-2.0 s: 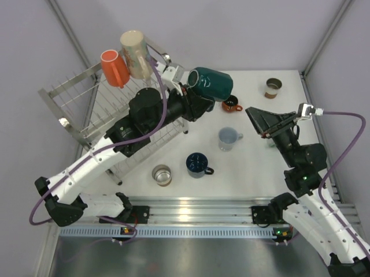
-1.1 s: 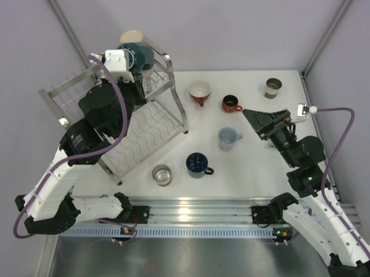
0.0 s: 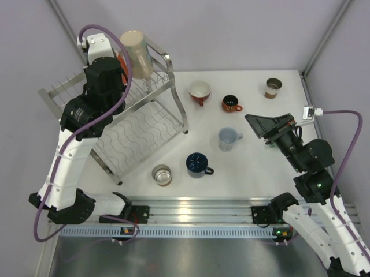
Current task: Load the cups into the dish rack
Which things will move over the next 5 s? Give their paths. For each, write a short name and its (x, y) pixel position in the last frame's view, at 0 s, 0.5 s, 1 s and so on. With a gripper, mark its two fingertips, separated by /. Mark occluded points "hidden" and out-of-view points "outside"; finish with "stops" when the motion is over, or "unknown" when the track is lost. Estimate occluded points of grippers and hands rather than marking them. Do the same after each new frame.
robot's left gripper: (105, 75)/(109, 74) (96, 81)/(101, 80) (96, 89)/(101, 88) (101, 94)/(105, 93) (98, 98)/(105, 96) (99, 98)/(106, 95) (97, 95)/(105, 92) (102, 93)/(106, 92) (105, 94)/(109, 93) (105, 97)/(108, 95) (103, 94)/(113, 89)

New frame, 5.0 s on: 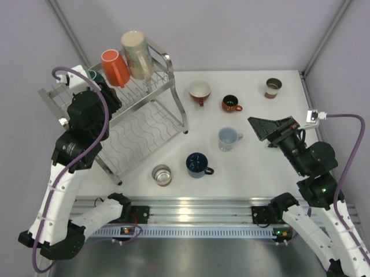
robot's left gripper: (103, 94)/(113, 90) (100, 88)/(113, 83) (128, 74)/(152, 74) (169, 95)/(190, 103) (193, 131)/(211, 143) (180, 132)/(199, 144) (173, 133)/(191, 145) (175, 135)/(191, 149) (172, 133)/(189, 147) (170, 132)/(188, 145) (167, 130)/(185, 145)
robot's right gripper: (250, 117)/(258, 121) (249, 117)/(258, 121) (239, 118)/(252, 123) (232, 127)/(247, 130) (230, 138)/(243, 141) (232, 135)/(240, 140) (231, 129)/(242, 130) (233, 129)/(242, 126) (236, 124)/(246, 124) (235, 136)/(244, 140) (229, 124)/(239, 119)

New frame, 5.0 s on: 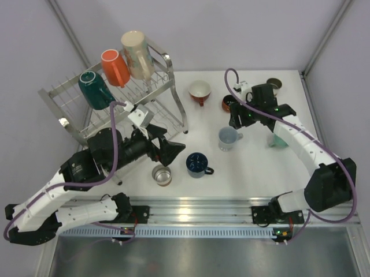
pale blue footed mug: (228, 138) (228, 138) (223, 138) (228, 108) (239, 99) (250, 100) (255, 109) (252, 109) (254, 107) (252, 107) (249, 107)
robot's left gripper: (167, 130)/(185, 145) (168, 130)/(186, 145) (170, 129)/(188, 144) (176, 118)/(193, 135) (200, 111)/(216, 127) (222, 104)/(234, 121) (244, 112)/(250, 126) (249, 117)/(253, 128) (253, 124)/(254, 127) (251, 123)/(252, 126) (249, 123)/(250, 125)
robot's right gripper: (230, 124)/(240, 120) (225, 133)/(231, 127) (225, 131)/(225, 131) (237, 103)/(238, 103) (243, 89)/(243, 89) (251, 95)/(251, 95) (254, 103)/(254, 103) (252, 103)/(252, 102) (252, 102)/(252, 102) (250, 102)/(250, 102) (247, 102)/(247, 102)

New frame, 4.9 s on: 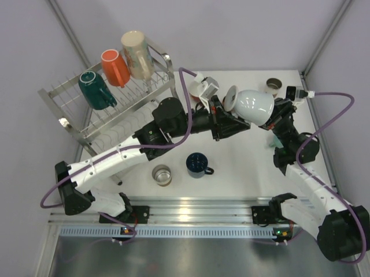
pale blue footed mug: (250, 107) (244, 108) (204, 93) (120, 74) (74, 75) (74, 76) (88, 73) (95, 63) (105, 55) (124, 60) (120, 64)
robot's left gripper: (249, 123)/(250, 125) (242, 123)/(244, 125) (209, 107)/(212, 109) (129, 88)/(133, 88) (85, 93)/(89, 92) (84, 96)/(88, 94) (91, 95)/(96, 93) (101, 86)/(105, 85) (105, 77)/(110, 76) (125, 82)/(129, 81) (126, 87)/(130, 86)
robot's right gripper: (247, 102)/(247, 102) (244, 106)/(240, 105) (248, 108)/(234, 105) (246, 114)/(232, 110) (244, 118)/(231, 114) (247, 119)/(234, 115) (248, 120)/(235, 117) (248, 120)/(235, 117) (248, 119)/(235, 117) (248, 122)/(236, 119) (247, 123)/(236, 120)

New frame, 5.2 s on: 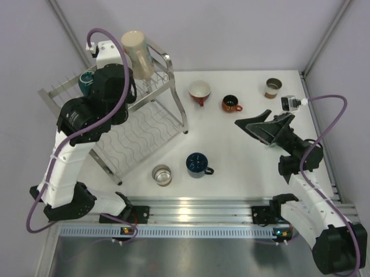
dark green mug: (95, 90) (95, 90) (95, 90) (95, 89) (95, 89) (96, 88) (96, 87) (99, 84) stops
pale blue footed mug: (114, 65) hidden (72, 75) hidden hidden (68, 98) (70, 101) (73, 105) stops
robot's left gripper: (116, 84)/(120, 83) (89, 86)/(93, 85) (77, 90)/(81, 89) (72, 98)/(76, 96) (74, 99)/(78, 97) (74, 103)/(77, 101) (75, 106)/(79, 104) (82, 112)/(86, 110) (83, 113)/(87, 111) (83, 115)/(88, 112) (81, 114)/(89, 108)
robot's right gripper: (247, 124)/(237, 120) (246, 127)/(237, 122) (244, 127)/(236, 124) (243, 127)/(236, 123) (241, 128)/(236, 123) (239, 129)/(237, 124) (238, 130)/(238, 125) stops

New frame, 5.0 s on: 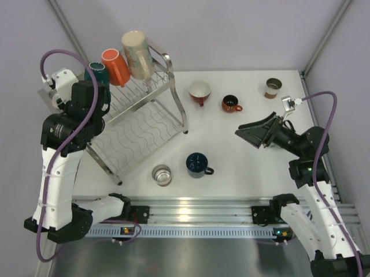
robot's left gripper: (81, 114)/(89, 108) (79, 101)/(90, 94) (89, 75)/(99, 71) (108, 59)/(108, 59) (107, 66)/(107, 66) (94, 71)/(94, 71) (103, 65)/(103, 65) (130, 69)/(149, 68) (179, 91)/(200, 100) (193, 126)/(212, 138) (192, 141)/(209, 151)
robot's right gripper: (237, 130)/(239, 126) (236, 131)/(240, 126) (236, 127)/(240, 124) (235, 125)/(240, 122) (234, 124)/(240, 122) (234, 125)/(240, 122) (234, 125)/(240, 122) (234, 127)/(242, 125) (238, 129)/(250, 127) (251, 129)/(267, 136) (266, 127)/(284, 139)

